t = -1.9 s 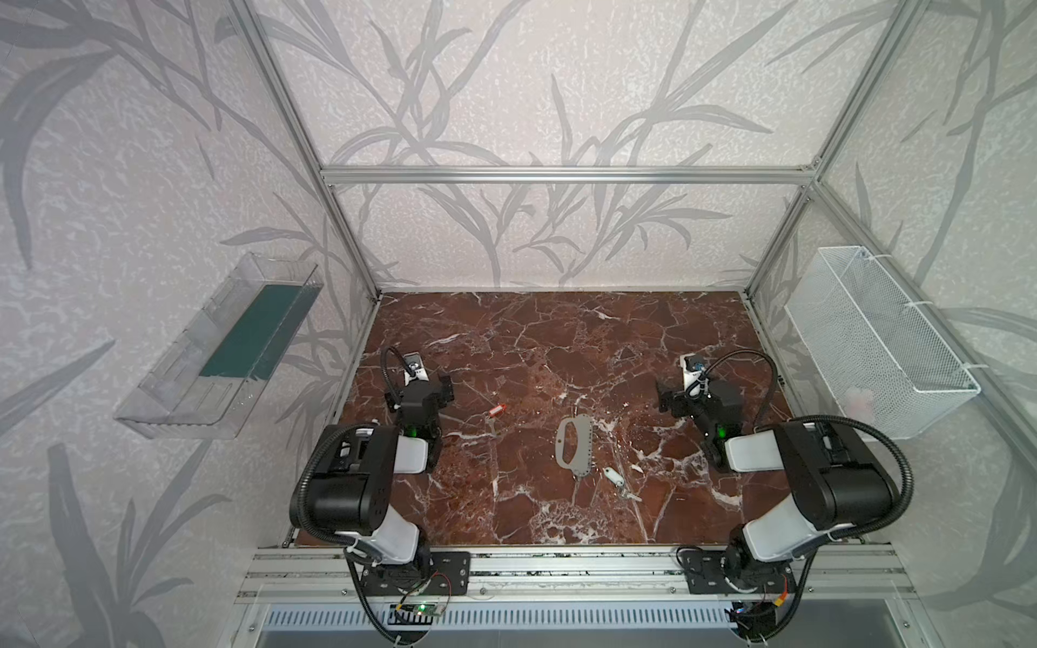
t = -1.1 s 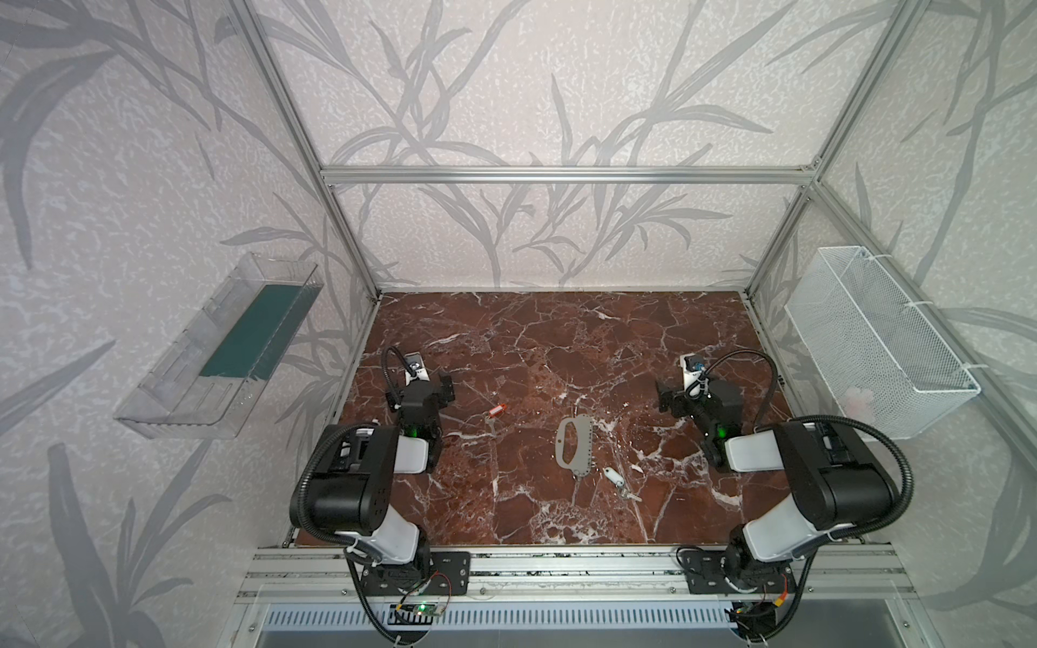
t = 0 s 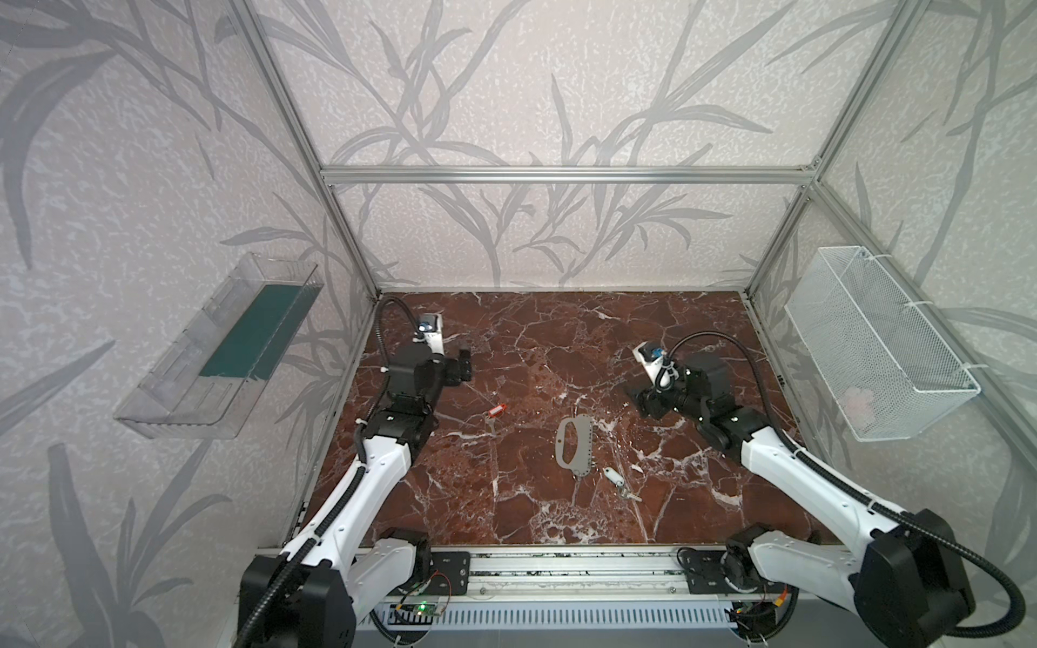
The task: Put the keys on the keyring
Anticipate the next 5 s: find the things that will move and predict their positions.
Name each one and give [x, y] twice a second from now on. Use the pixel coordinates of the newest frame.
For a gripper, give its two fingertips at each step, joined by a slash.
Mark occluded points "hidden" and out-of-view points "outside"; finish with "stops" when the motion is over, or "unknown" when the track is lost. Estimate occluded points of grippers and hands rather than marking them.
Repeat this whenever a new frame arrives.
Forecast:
left gripper: [410, 356]/[467, 353] [473, 389]/[507, 391] [494, 401]/[519, 403] stops
right gripper: [627, 392]/[664, 377] [614, 425]/[634, 410] [607, 436]/[620, 423] [602, 436]/[614, 425] [598, 436]/[607, 426] [594, 436]/[600, 428] [592, 436]/[598, 429] stops

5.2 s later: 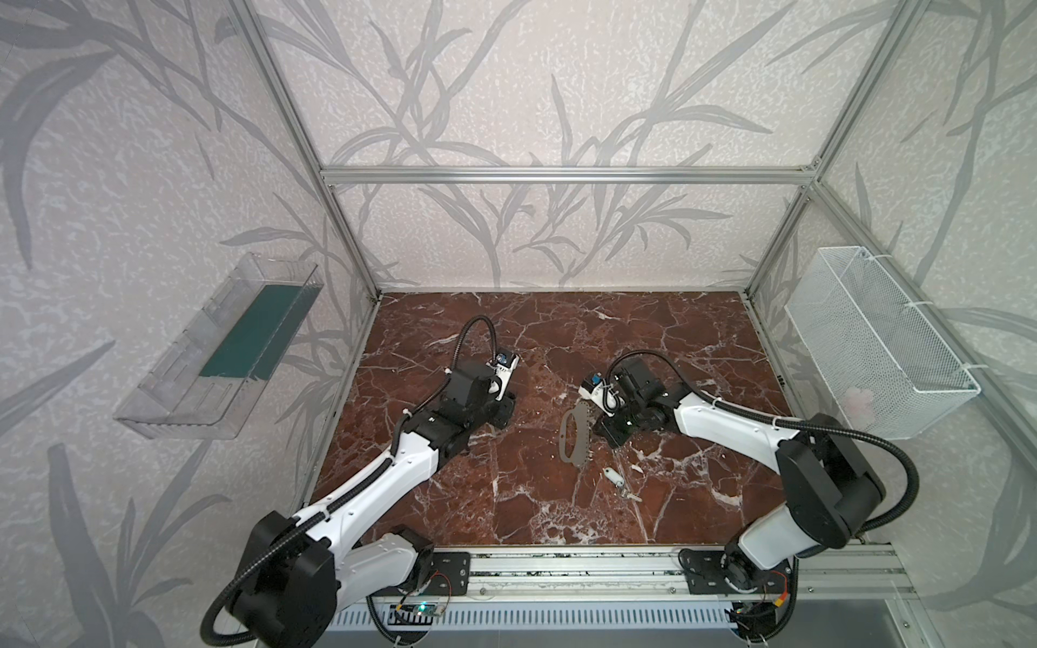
grey metal keyring holder: [575, 434] [580, 427] [580, 424] [582, 424] [582, 423] [583, 423] [583, 423] [585, 422] [587, 422] [589, 421] [595, 419]
left gripper: [493, 400]/[515, 400] [512, 396]/[528, 399] [536, 398]/[546, 403] [555, 405]/[560, 412] [570, 411]/[574, 421] [578, 415]/[580, 424] [580, 415]/[581, 424] [582, 414]/[584, 423] [585, 414]/[586, 421] [588, 411]/[589, 417] [593, 402]/[595, 407]
right gripper: [590, 429]/[591, 426] [586, 414]/[588, 411] [585, 410]/[587, 407] [585, 410]/[587, 407] [585, 411]/[587, 408] [587, 413]/[588, 410] [587, 413]/[588, 410] [588, 413]/[590, 410] [590, 413]/[592, 410] [594, 412]/[595, 408] [602, 408]/[606, 400]

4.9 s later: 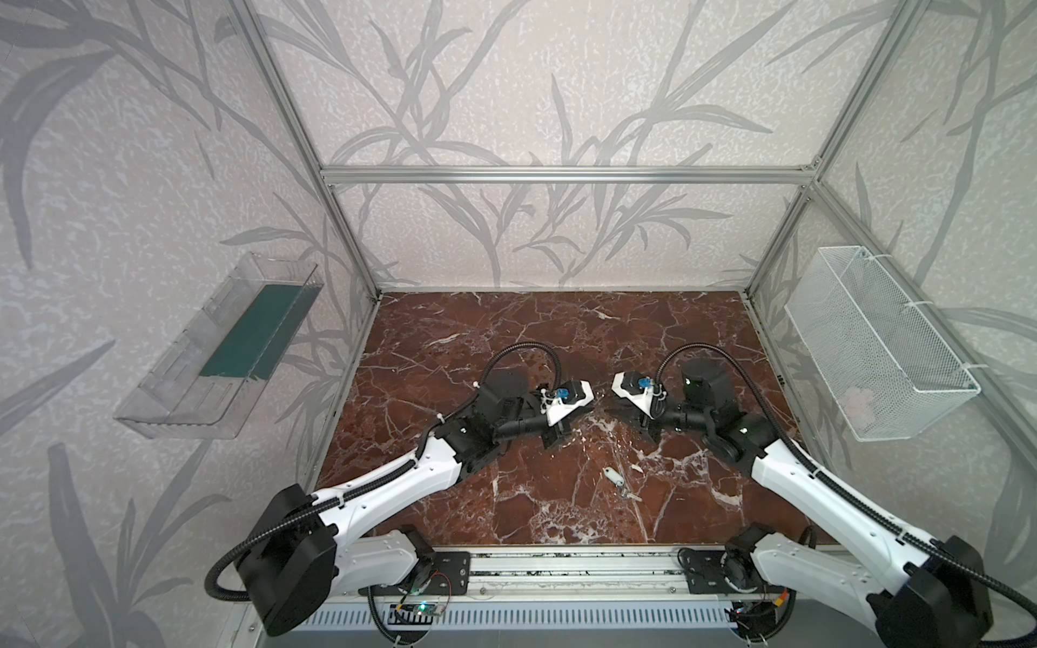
grey metal keyring holder: [595, 420] [593, 416] [591, 412] [590, 413] [591, 416] [595, 415] [599, 415] [599, 411] [595, 403] [592, 396] [596, 394]
left gripper: [593, 403]/[595, 408] [595, 396]/[596, 399] [597, 393]/[597, 396] [595, 395]/[595, 399] [591, 402]/[591, 407] [596, 407]/[596, 411] [601, 409]/[601, 414] [600, 402]/[600, 407] [595, 386]/[595, 390] [593, 374]/[593, 377] [598, 373]/[598, 376]
right gripper: [603, 408]/[606, 400] [600, 406]/[603, 399] [597, 402]/[600, 396] [597, 401]/[600, 396] [599, 402]/[601, 397] [601, 398]/[602, 394] [603, 400]/[605, 395] [605, 401]/[609, 394] [608, 401]/[612, 391] [607, 397]/[613, 386] [601, 385]/[607, 376]

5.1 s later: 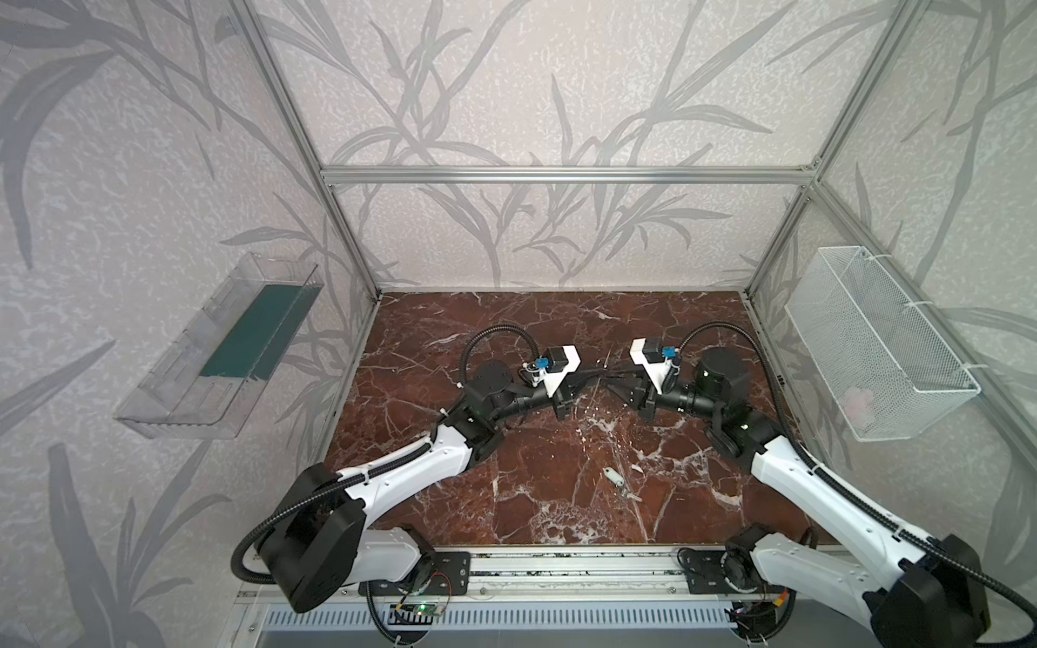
left gripper: [599, 373]/[599, 376] [601, 373]/[601, 376] [601, 381]/[601, 384] [603, 389]/[603, 392] [610, 394]/[610, 397] [609, 393]/[609, 396] [601, 384]/[601, 387] [599, 371]/[599, 374] [607, 369]/[607, 373] stops

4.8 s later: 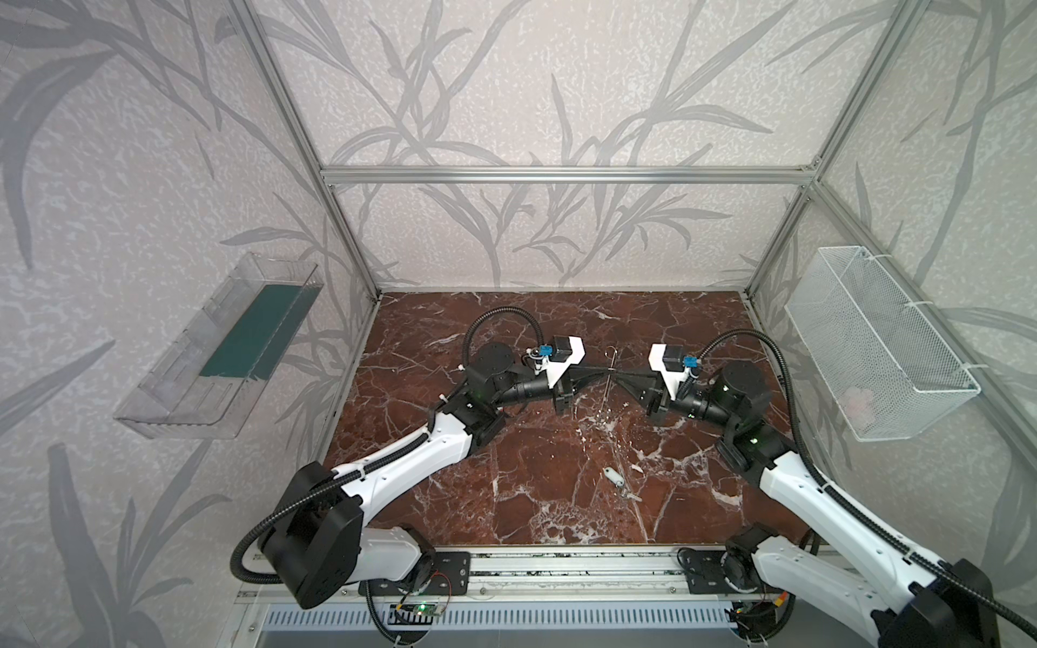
grey metal keyring holder: [608, 389] [609, 393] [611, 397] [613, 400] [614, 399] [612, 401] [611, 405] [607, 409] stops
left gripper: [609, 369]/[609, 373] [611, 377]/[611, 380] [613, 385]/[613, 388] [615, 390]/[615, 393] [616, 389]/[616, 392] [616, 391]/[616, 394] [615, 394]/[615, 397] [609, 391]/[609, 395] [605, 395]/[605, 398] stops
right gripper: [611, 376]/[614, 373] [613, 379]/[616, 376] [616, 383]/[618, 380] [617, 385]/[619, 382] [617, 385]/[619, 381] [615, 389]/[619, 383] [613, 395]/[618, 387] [608, 398]/[612, 391] stops

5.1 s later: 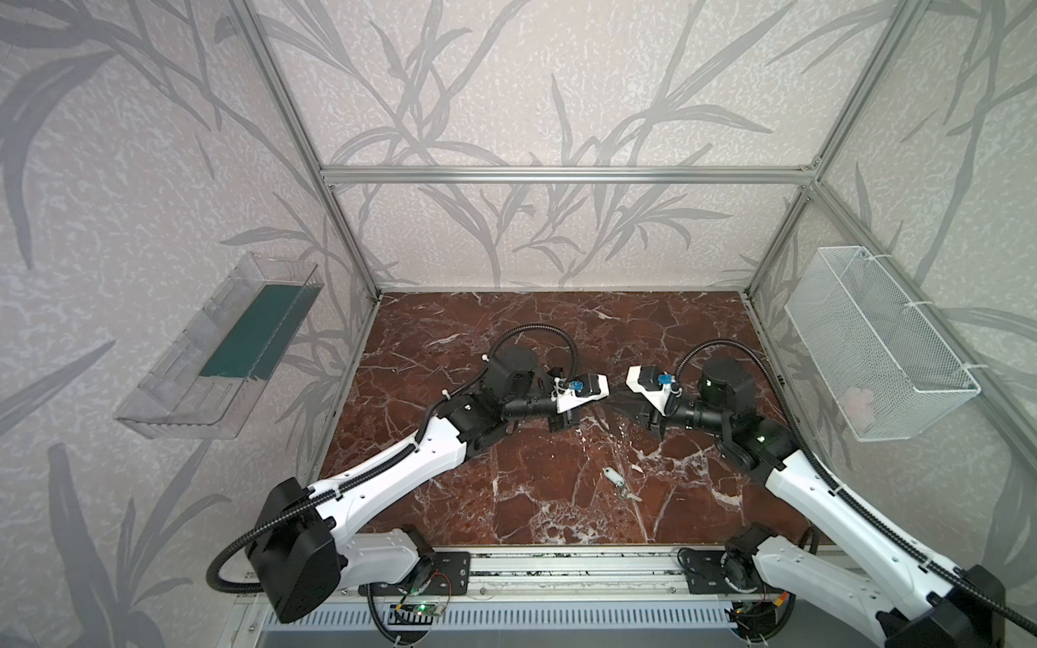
left gripper: [603, 399]/[603, 402] [601, 395]/[601, 399] [601, 395]/[601, 399] [601, 397]/[601, 400] [600, 392]/[602, 397] [589, 378]/[595, 387] [565, 362]/[578, 371] [514, 360]/[534, 365] [491, 363]/[513, 367] [489, 375]/[511, 378] [488, 390]/[507, 392]

